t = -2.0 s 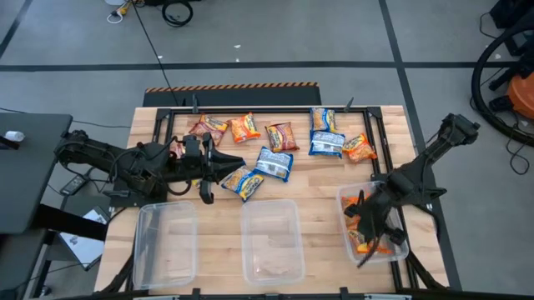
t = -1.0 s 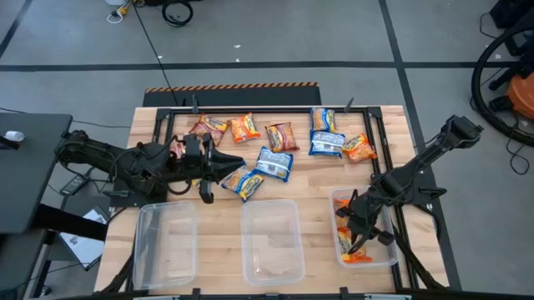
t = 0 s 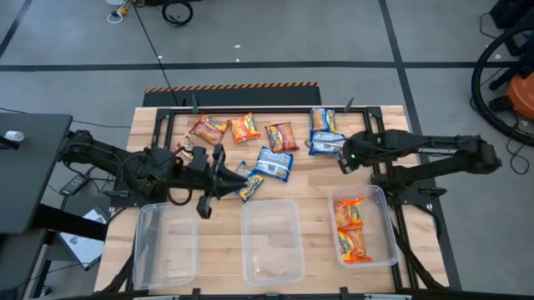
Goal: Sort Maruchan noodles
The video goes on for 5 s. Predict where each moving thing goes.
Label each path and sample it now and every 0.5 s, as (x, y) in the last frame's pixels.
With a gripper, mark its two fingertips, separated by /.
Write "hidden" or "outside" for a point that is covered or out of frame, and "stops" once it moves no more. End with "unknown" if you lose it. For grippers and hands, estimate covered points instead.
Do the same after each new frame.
orange noodle packet: hidden hidden (360, 149) (357, 145) (365, 178) (367, 209) (364, 225) (362, 233) (359, 241) (358, 244) (357, 245)
robot's left gripper: (248, 183)/(247, 187) (237, 211)/(235, 215) (246, 222)/(244, 226) (257, 192)/(256, 201) (254, 196)/(251, 206) (254, 199)/(251, 209) (257, 192)/(254, 202) (258, 186)/(256, 196) (261, 177)/(260, 187) stops
robot's right gripper: (349, 161)/(360, 157) (351, 164)/(363, 163) (354, 159)/(356, 159) (355, 140)/(355, 140) (377, 185)/(378, 185) (371, 233)/(371, 233) (364, 237)/(364, 236) (371, 244)/(369, 239) (366, 252)/(359, 245) (360, 257)/(352, 254) (364, 252)/(355, 248)

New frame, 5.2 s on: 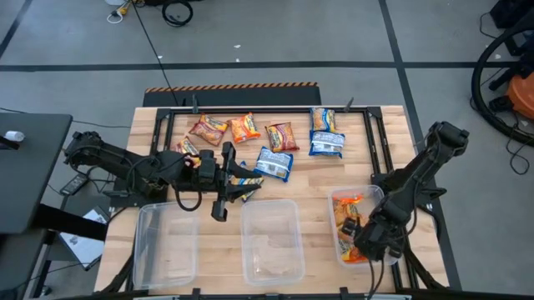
orange noodle packet: (357, 245) (356, 246) (355, 247) (355, 247) (353, 250) (352, 253) (348, 247) (344, 241) stops
orange noodle packet: (348, 212) (345, 212) (343, 213) (340, 213) (339, 216) (338, 218) (337, 214) (336, 210) stops
orange noodle packet: (355, 247) (354, 249) (354, 250) (354, 251) (354, 254) (354, 257) (350, 251) (346, 246) (345, 243) stops
clear plastic bin: (363, 226) (362, 227) (361, 228) (360, 229) (359, 232) (358, 236) (356, 230) (354, 225) (353, 223) stops
robot's left gripper: (261, 176)/(260, 185) (262, 173)/(261, 182) (262, 172)/(261, 181) (262, 172)/(261, 181) (262, 172)/(261, 181) (262, 172)/(261, 181) (263, 167)/(262, 176) (264, 161)/(264, 170) stops
robot's right gripper: (371, 252)/(362, 247) (362, 255)/(354, 251) (365, 259)/(357, 255) (356, 256)/(349, 252) (349, 253)/(349, 253) (354, 257)/(353, 257) (344, 256)/(342, 254) (351, 237)/(346, 230) (346, 222)/(343, 216) (345, 217)/(345, 216) (343, 226)/(343, 226)

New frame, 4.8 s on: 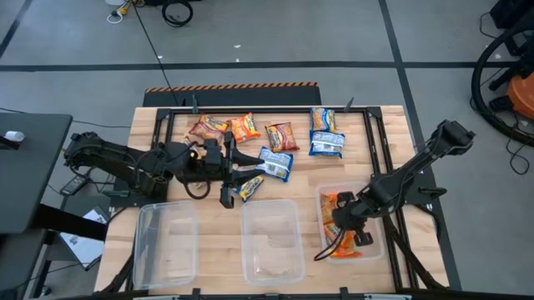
orange noodle packet: (335, 208) (335, 208) (333, 212) (332, 213) (334, 210) (335, 207) (338, 212) (342, 222) (342, 225) (339, 214) (338, 207)
robot's right gripper: (345, 229)/(345, 228) (342, 227)/(342, 226) (342, 230)/(342, 230) (332, 207)/(332, 201) (341, 204)/(341, 197) (340, 203)/(340, 202) (344, 201)/(344, 200) (354, 229)/(354, 228) (351, 235)/(350, 229) (353, 239)/(351, 231) (350, 203)/(352, 196)

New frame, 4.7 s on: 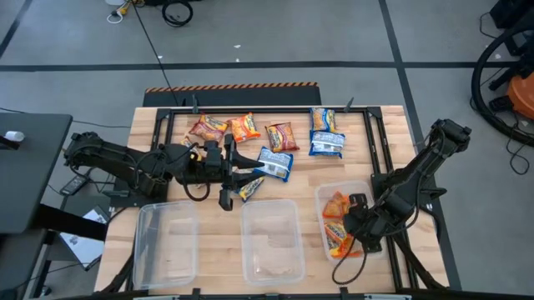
orange noodle packet: (338, 208) (338, 207) (337, 206) (337, 206) (343, 225) stops
robot's left gripper: (264, 164)/(264, 173) (264, 165)/(264, 174) (264, 167)/(264, 176) (264, 167)/(264, 176) (264, 171)/(263, 180) (264, 170)/(263, 179) (264, 171)/(264, 180) (262, 151)/(265, 157) (245, 146)/(248, 153) (236, 136)/(238, 148) (235, 136)/(237, 147)
robot's right gripper: (352, 232)/(350, 224) (347, 203)/(348, 195) (345, 204)/(346, 199) (342, 190)/(342, 190) (353, 241)/(353, 241) (351, 239)/(351, 238) (351, 242)/(349, 235) (340, 211)/(340, 204) (334, 181)/(336, 171) (343, 155)/(349, 143) (349, 142)/(355, 130)

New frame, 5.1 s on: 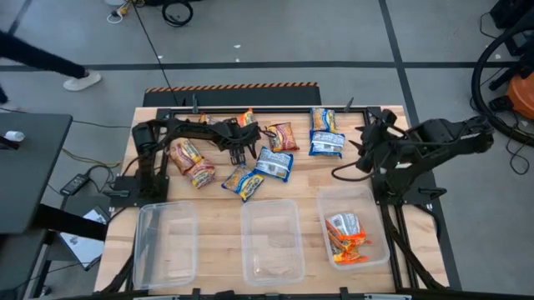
orange noodle packet: (244, 124) (247, 130) (262, 134) (269, 146) (269, 157) (271, 162) (286, 161) (308, 168) (342, 206) (340, 215) (340, 218)
robot's left gripper: (234, 137)/(236, 146) (234, 141)/(235, 141) (249, 137)/(249, 137) (262, 150)/(262, 150) (266, 158)/(266, 158) (273, 163)/(273, 164) (274, 160)/(274, 161) (268, 138)/(270, 150) (272, 163)/(272, 175) (269, 176)/(270, 188) (269, 168)/(271, 180)
robot's right gripper: (350, 141)/(356, 129) (346, 130)/(353, 118) (300, 141)/(304, 126) (277, 158)/(276, 140) (277, 160)/(276, 146) (281, 171)/(277, 157) (281, 169)/(279, 161) (309, 171)/(307, 162) (346, 213)/(344, 205) (342, 211)/(341, 203) (344, 217)/(341, 200)

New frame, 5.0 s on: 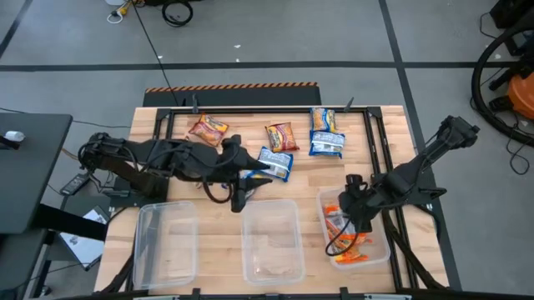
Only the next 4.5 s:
blue noodle packet: (243, 182) (243, 182) (243, 182) (243, 182) (243, 182) (240, 182) (226, 186) (194, 200) (171, 230) (173, 257)
robot's left gripper: (269, 168)/(271, 180) (258, 170)/(261, 179) (234, 178)/(235, 188) (231, 182)/(229, 194) (229, 181)/(226, 191) (234, 184)/(234, 184) (224, 171)/(224, 171) (186, 191)/(186, 191) (155, 231)/(155, 231) (162, 255)/(162, 255)
robot's right gripper: (344, 217)/(341, 200) (335, 191)/(336, 173) (328, 173)/(329, 157) (319, 167)/(321, 151) (313, 158)/(318, 142) (310, 154)/(319, 142) (310, 153)/(320, 143) (310, 154)/(319, 142) (310, 157)/(317, 144) (310, 160)/(317, 146)

